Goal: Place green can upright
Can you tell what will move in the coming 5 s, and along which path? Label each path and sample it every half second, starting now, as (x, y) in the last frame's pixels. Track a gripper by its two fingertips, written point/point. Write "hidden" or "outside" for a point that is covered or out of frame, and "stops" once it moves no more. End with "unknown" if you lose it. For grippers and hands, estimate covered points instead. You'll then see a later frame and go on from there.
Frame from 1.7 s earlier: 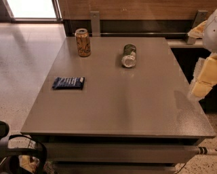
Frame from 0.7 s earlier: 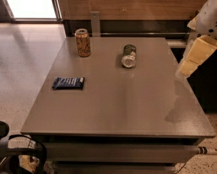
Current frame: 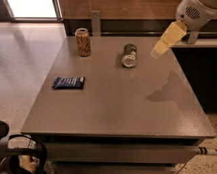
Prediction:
robot gripper: (154, 56)/(180, 23) (141, 44)/(177, 23) (131, 37)/(172, 26) (125, 37)/(167, 28) (116, 38)/(160, 30) (110, 39)/(154, 33) (110, 41)/(154, 36) (110, 43)/(154, 40) (111, 45)/(154, 44) (111, 47)/(153, 48) (112, 49)/(153, 51)

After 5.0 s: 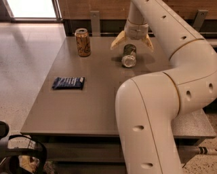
green can: (129, 56) (129, 56) (130, 55) (130, 54) (131, 50) (131, 46) (138, 40) (148, 32) (153, 26) (154, 18) (150, 13)
robot gripper: (112, 49)/(153, 51) (113, 51)/(149, 53) (117, 54)/(143, 54) (121, 54)/(138, 54) (122, 50)/(139, 49) (123, 46)/(139, 45) (129, 37)/(146, 37) (137, 27)/(155, 28) (142, 19)/(159, 20) (143, 11)/(158, 10) (140, 6)/(152, 4)

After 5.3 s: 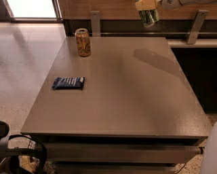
green can: (147, 10) (148, 15) (144, 19) (141, 21) (134, 26) (132, 30) (134, 33) (137, 35) (137, 37) (137, 40) (136, 44)
robot gripper: (136, 5)/(147, 2) (137, 14)/(147, 6) (134, 19)/(144, 10) (130, 21)/(140, 12) (124, 25)/(134, 16) (123, 29)/(132, 20) (125, 31)/(135, 22) (128, 33)/(138, 25) (129, 36)/(139, 27) (129, 39)/(139, 31) (129, 42)/(138, 34)

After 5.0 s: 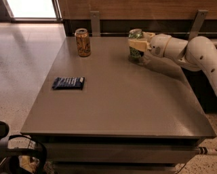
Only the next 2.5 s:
green can: (136, 44) (136, 46) (138, 48) (140, 50) stops
robot gripper: (129, 42)/(138, 34) (129, 44)/(139, 36) (131, 47)/(141, 39) (133, 48)/(144, 40) (133, 48)/(144, 40) (130, 52)/(143, 39)

